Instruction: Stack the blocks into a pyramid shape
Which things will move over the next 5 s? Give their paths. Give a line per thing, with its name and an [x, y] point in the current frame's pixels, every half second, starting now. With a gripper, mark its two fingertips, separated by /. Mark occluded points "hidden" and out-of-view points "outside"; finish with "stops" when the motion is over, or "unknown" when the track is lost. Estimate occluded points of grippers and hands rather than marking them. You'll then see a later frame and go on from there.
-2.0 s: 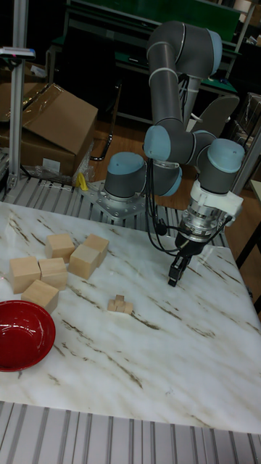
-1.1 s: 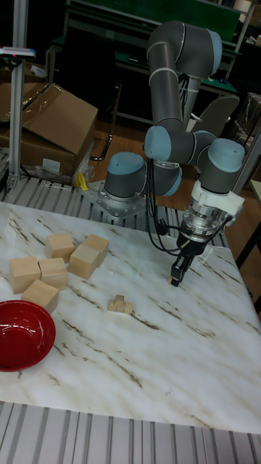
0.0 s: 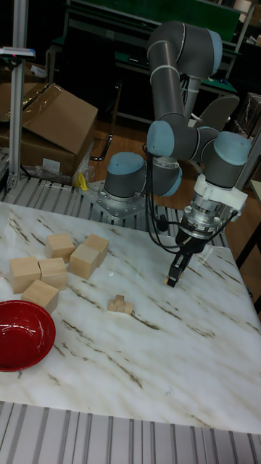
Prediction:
small wooden cube: [168, 281] [169, 282] [170, 284] [176, 289] [176, 290] [174, 291] [163, 292] [139, 291] [131, 293] [127, 295] [127, 296]
black two-finger gripper: [170, 286]/[175, 279] [171, 287]/[175, 281] [172, 288]/[177, 284] [176, 293]/[183, 291] [174, 295]/[183, 293] [172, 296]/[181, 294] [161, 297]/[170, 295] [139, 296]/[148, 293] [132, 298]/[139, 293] [130, 300]/[135, 294] [130, 301]/[134, 295]

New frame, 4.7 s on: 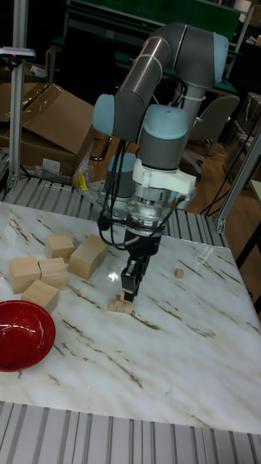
small wooden cube: [126, 296] [128, 296] [130, 296] [130, 297] [130, 297] [130, 298] [130, 299] [129, 300] stops
black two-finger gripper: [128, 300]/[133, 295] [131, 301]/[134, 295] [134, 302]/[136, 295] [135, 302]/[136, 295] [135, 303]/[136, 296] [134, 303]/[136, 297] [134, 304]/[135, 297] [134, 305]/[135, 298] stops

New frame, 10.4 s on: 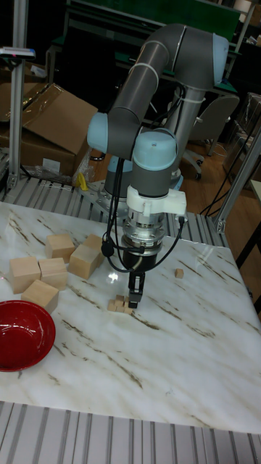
black two-finger gripper: [133, 307]/[134, 301] [132, 308]/[133, 300] [132, 308]/[133, 300] [131, 307]/[133, 299] [130, 306]/[132, 297] [130, 306]/[132, 297] [131, 306]/[133, 297] [133, 305]/[134, 296] [136, 303]/[137, 295] [142, 306]/[143, 297] [142, 307]/[143, 298]

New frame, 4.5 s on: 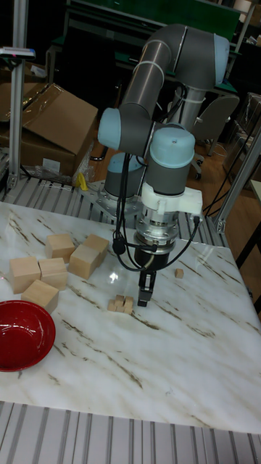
black two-finger gripper: [142, 306]/[143, 297] [142, 307]/[143, 298] [142, 307]/[143, 298] [139, 307]/[141, 298] [138, 307]/[140, 299] [138, 307]/[139, 299] [137, 306]/[138, 299] [138, 305]/[139, 299] [139, 304]/[140, 300] [139, 303]/[140, 301] [137, 304]/[138, 302]

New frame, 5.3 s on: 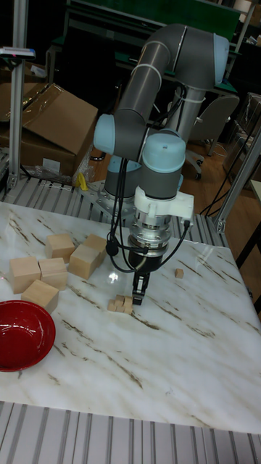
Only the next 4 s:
black two-finger gripper: [137, 304]/[137, 302] [137, 304]/[138, 301] [138, 303]/[139, 300] [140, 301]/[141, 299] [149, 296]/[151, 294] [159, 290]/[162, 289] [171, 284]/[174, 283] [182, 278]/[185, 278] [186, 277]/[188, 277]

